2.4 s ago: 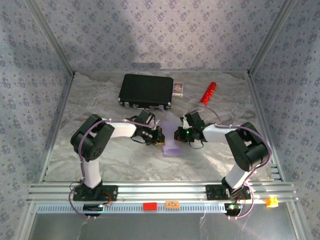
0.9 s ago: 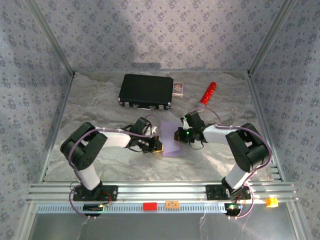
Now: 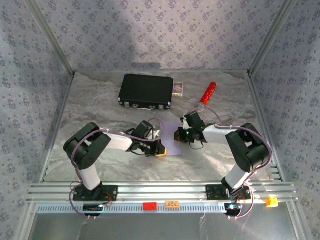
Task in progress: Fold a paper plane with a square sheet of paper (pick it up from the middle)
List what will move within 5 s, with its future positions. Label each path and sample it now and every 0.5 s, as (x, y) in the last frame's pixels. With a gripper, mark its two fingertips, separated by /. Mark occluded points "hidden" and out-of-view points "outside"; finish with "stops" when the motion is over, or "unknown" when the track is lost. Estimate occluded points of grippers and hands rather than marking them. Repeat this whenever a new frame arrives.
robot's left gripper: (165, 154)/(165, 154) (162, 156)/(162, 156) (164, 141)/(164, 141) (164, 142)/(164, 142) (166, 136)/(166, 136) (165, 136)/(165, 136) (164, 140)/(164, 140) (165, 131)/(165, 131) (168, 126)/(168, 126) (167, 128)/(167, 128) (167, 128)/(167, 128)
robot's right gripper: (176, 138)/(176, 138) (176, 138)/(176, 138) (176, 138)/(176, 138) (176, 138)/(176, 138) (176, 138)/(176, 138) (176, 138)/(176, 138) (176, 138)/(176, 138) (179, 136)/(181, 136) (182, 144)/(185, 146) (179, 152)/(184, 154) (176, 154)/(181, 156)

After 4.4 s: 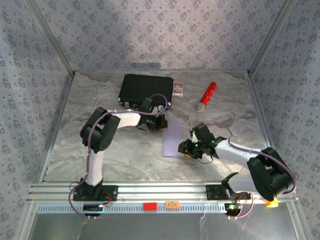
robot's left gripper: (167, 128)/(167, 128) (167, 128)/(167, 128) (166, 128)/(166, 128) (166, 129)/(166, 129) (166, 129)/(166, 129) (166, 129)/(166, 129) (166, 129)/(167, 129) (165, 127)/(169, 126) (161, 129)/(165, 128) (160, 134)/(164, 134) (172, 144)/(178, 149)
robot's right gripper: (179, 151)/(184, 153) (176, 154)/(181, 156) (176, 153)/(180, 156) (173, 149)/(178, 152) (170, 143)/(175, 146) (170, 139)/(176, 142) (172, 137)/(175, 139) (175, 143)/(176, 143) (176, 142)/(176, 142) (175, 137)/(176, 138) (175, 137)/(176, 138)

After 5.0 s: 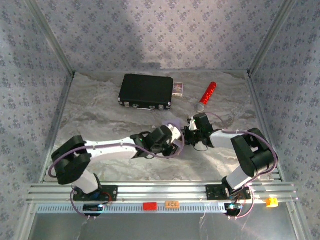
robot's left gripper: (172, 144)/(178, 149) (173, 146)/(180, 155) (174, 145)/(180, 153) (175, 147)/(178, 150) (176, 149)/(176, 149) (172, 145)/(172, 145) (172, 146)/(172, 146) (171, 145)/(172, 145) stops
robot's right gripper: (175, 137)/(176, 138) (174, 137)/(176, 138) (175, 137)/(176, 138) (175, 136)/(176, 138) (176, 135)/(177, 137) (184, 133)/(186, 134) (175, 144)/(176, 145) (174, 143)/(175, 144) (175, 145)/(176, 145) (179, 149)/(179, 149) (181, 148)/(182, 148)

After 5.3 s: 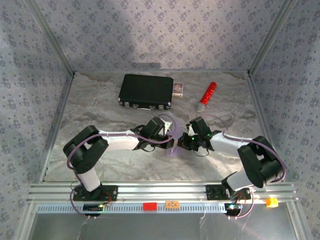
robot's right gripper: (178, 145)/(178, 145) (178, 146)/(178, 147) (178, 147)/(178, 147) (178, 148)/(179, 148) (179, 148)/(179, 148) (179, 148)/(179, 148) (179, 148)/(179, 148) (179, 148)/(179, 148) (179, 147)/(180, 147) (175, 140)/(176, 140) (171, 139)/(171, 140)

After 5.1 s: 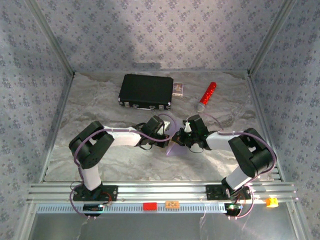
robot's left gripper: (168, 142)/(168, 142) (168, 142)/(168, 142) (168, 142)/(168, 142) (168, 142)/(168, 142) (168, 142)/(168, 142) (168, 142)/(168, 142) (168, 142)/(168, 142) (163, 139)/(168, 140) (173, 143)/(173, 144) (176, 147)/(176, 147) (174, 150)/(174, 150)
robot's right gripper: (171, 139)/(171, 140) (174, 143)/(174, 143) (175, 138)/(176, 139) (178, 136)/(178, 136) (181, 136)/(181, 136) (176, 135)/(176, 135) (174, 141)/(175, 141) stops

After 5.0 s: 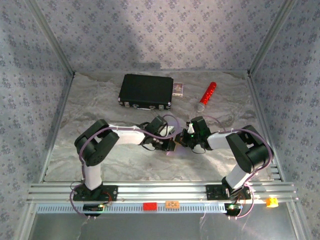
robot's left gripper: (174, 150)/(175, 150) (171, 153)/(171, 153) (168, 157)/(168, 157) (172, 147)/(173, 147) (170, 150)/(170, 150) (170, 150)/(170, 150) (170, 150)/(170, 150) (170, 150)/(170, 150) (170, 150)/(170, 150) (176, 144)/(176, 144) (175, 147)/(175, 147)
robot's right gripper: (175, 140)/(175, 140) (175, 140)/(175, 140) (175, 140)/(176, 140) (175, 140)/(176, 140) (176, 140)/(176, 140) (173, 143)/(174, 143) (181, 137)/(181, 137) (184, 134)/(184, 134) (178, 139)/(179, 139) stops

